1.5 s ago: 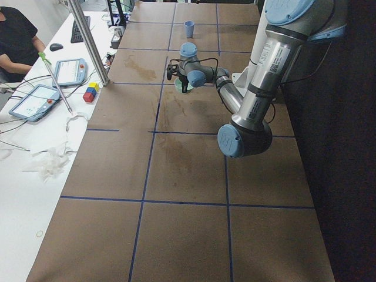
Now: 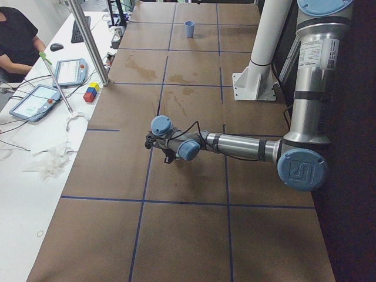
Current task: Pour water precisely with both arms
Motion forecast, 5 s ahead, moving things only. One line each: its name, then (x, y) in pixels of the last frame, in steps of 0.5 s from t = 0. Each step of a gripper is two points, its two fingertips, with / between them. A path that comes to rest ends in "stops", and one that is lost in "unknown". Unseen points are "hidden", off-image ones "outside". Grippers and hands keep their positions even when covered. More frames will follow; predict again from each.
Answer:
robot's left gripper: (175, 158)/(175, 157) (177, 168)/(177, 167) (174, 175)/(177, 165) (161, 182)/(166, 164) (154, 195)/(161, 176) (160, 191)/(166, 171) (172, 194)/(177, 173) (174, 196)/(179, 175) (178, 197)/(182, 176) (181, 200)/(185, 179) (181, 200)/(185, 179)

